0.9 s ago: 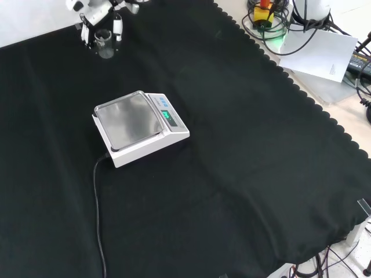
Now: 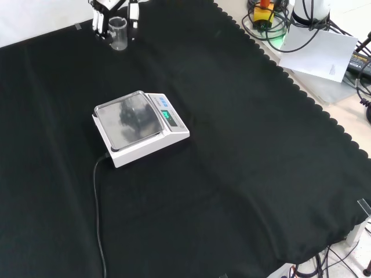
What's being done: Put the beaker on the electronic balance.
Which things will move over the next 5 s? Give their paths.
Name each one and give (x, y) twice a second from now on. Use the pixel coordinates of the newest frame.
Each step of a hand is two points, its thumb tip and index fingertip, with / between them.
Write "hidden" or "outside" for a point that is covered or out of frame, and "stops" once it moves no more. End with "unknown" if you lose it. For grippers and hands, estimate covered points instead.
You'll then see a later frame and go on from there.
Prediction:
clear glass beaker: (118, 34) (121, 54) (123, 73) (125, 85) (128, 92) (128, 97) (127, 101) (126, 102) (126, 101) (129, 101) (133, 99)
white five-fingered robot hand: (133, 38)/(110, 42) (136, 58)/(114, 63) (138, 75)/(115, 82) (140, 86)/(118, 96) (141, 89)/(120, 104) (141, 96)/(121, 108) (139, 100)/(120, 112) (139, 102)/(119, 114) (140, 101)/(120, 113) (143, 102)/(119, 114) (146, 99)/(111, 116)

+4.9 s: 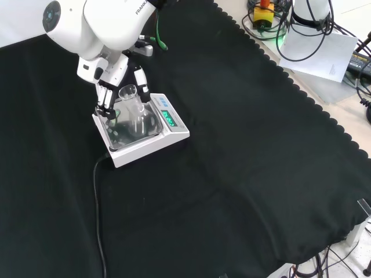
clear glass beaker: (132, 100) (136, 98) (134, 97) (135, 100) (135, 102) (137, 103) (137, 101) (141, 105) (143, 106) (145, 106) (146, 105)
white five-fingered robot hand: (146, 100)/(112, 116) (149, 96)/(107, 115) (146, 96)/(125, 107) (148, 99)/(124, 108) (150, 102)/(124, 108) (151, 104)/(126, 109) (151, 104)/(127, 109) (156, 106)/(119, 117) (156, 102)/(111, 117) (157, 99)/(107, 116) (158, 94)/(107, 110)

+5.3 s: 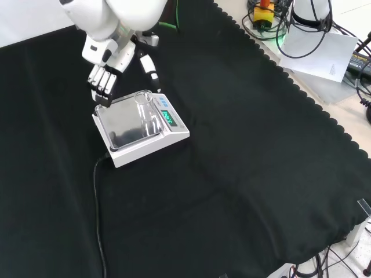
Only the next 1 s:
white five-fingered robot hand: (158, 91)/(106, 105) (169, 65)/(116, 76) (177, 43)/(125, 53)

